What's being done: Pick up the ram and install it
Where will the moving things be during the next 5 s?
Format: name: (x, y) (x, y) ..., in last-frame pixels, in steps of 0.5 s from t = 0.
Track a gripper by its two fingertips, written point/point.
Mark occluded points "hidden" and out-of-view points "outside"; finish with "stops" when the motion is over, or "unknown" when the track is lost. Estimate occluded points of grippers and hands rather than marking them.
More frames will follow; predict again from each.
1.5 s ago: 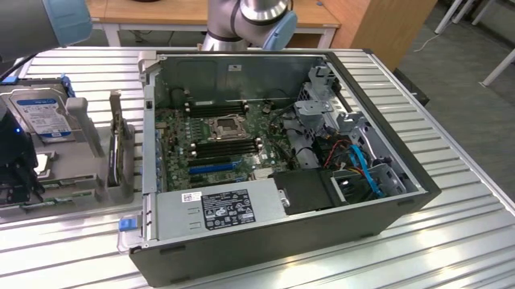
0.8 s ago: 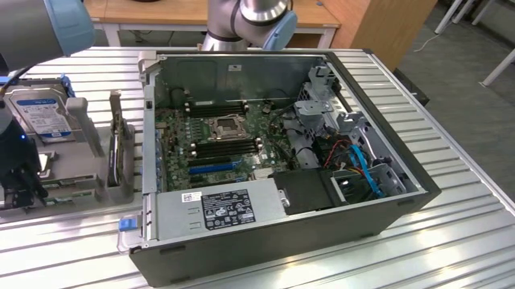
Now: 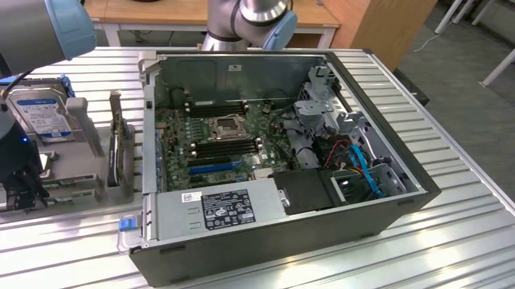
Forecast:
green RAM stick: (42, 204) (42, 204) (42, 204) (41, 203) (41, 203) (41, 203) (39, 201) (32, 196) (25, 189) (19, 179) (14, 170)
gripper: (46, 201)/(44, 208) (46, 201)/(44, 208) (46, 201)/(44, 208) (46, 201)/(44, 207) (45, 203)/(45, 205) (45, 203)/(45, 205) (43, 201)/(43, 203) (38, 194)/(37, 196) (32, 187)/(31, 188) (25, 179)/(25, 181) (18, 170)/(18, 172)

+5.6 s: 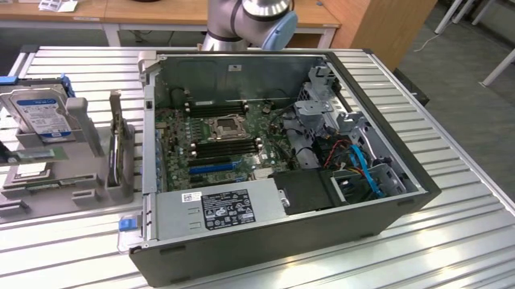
green RAM stick: (8, 158) (2, 147) (0, 135) (0, 125) (1, 119) (4, 118) (14, 114) (27, 108) (39, 102) (59, 100) (78, 99)
gripper: (9, 159)/(9, 161) (1, 149)/(0, 151) outside outside outside outside (19, 118)/(18, 120) (30, 110)/(29, 111) (42, 103)/(42, 105) (62, 102)/(61, 104) (80, 101)/(80, 102)

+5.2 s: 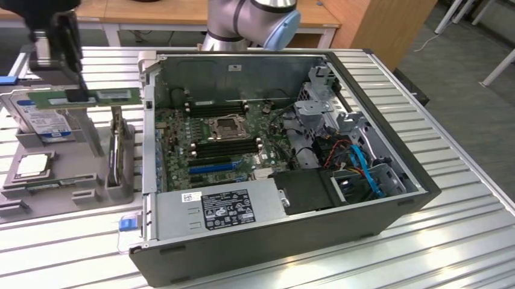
green RAM stick: (85, 99) (104, 98) (123, 97) (139, 96) (156, 95) (172, 95) (188, 94) (203, 93) (218, 92) (222, 86) (225, 81)
gripper: (88, 100)/(87, 102) (105, 99)/(105, 101) (122, 98)/(122, 100) (139, 98)/(139, 99) (155, 97)/(155, 98) (170, 96)/(171, 97) (185, 95)/(186, 97) (200, 95)/(200, 96) (214, 94)/(214, 95) (218, 89)/(218, 90) (219, 82)/(219, 83)

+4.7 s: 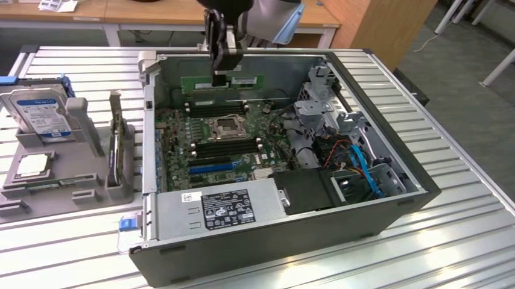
green RAM stick: (223, 84) (228, 80) (234, 77) (238, 75) stops
gripper: (218, 86)/(218, 87) (222, 81)/(222, 82) (231, 80)/(232, 81) (233, 77)/(234, 78) stops

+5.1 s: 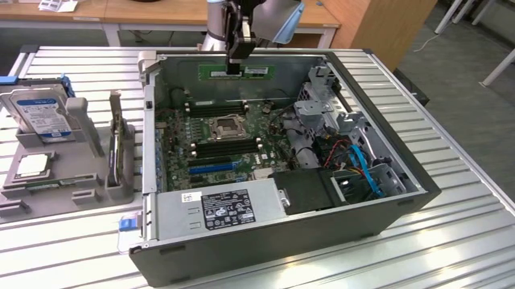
green RAM stick: (237, 73) (236, 77) (236, 80) (235, 85) (235, 89) (234, 93) (233, 96) (232, 100) (232, 104) (231, 107) (231, 111)
gripper: (231, 75)/(231, 76) (230, 79)/(231, 80) (230, 83)/(230, 84) (230, 87)/(230, 88) (229, 91)/(230, 92) (229, 95)/(229, 96) (228, 98)/(229, 99) (228, 102)/(228, 103) (228, 105)/(228, 107) (227, 109)/(228, 110) (227, 112)/(227, 113)

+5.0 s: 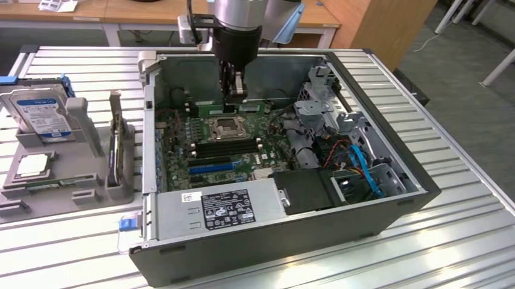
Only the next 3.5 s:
green RAM stick: (231, 111) (230, 114) (230, 117) (229, 121) (230, 124) (230, 126) (230, 129) (230, 132)
gripper: (227, 112)/(227, 113) (226, 116)/(227, 117) (226, 119)/(226, 120) (226, 122)/(226, 123) (225, 125)/(226, 126) (225, 126)/(226, 127) (227, 131)/(227, 132) (227, 133)/(227, 134)

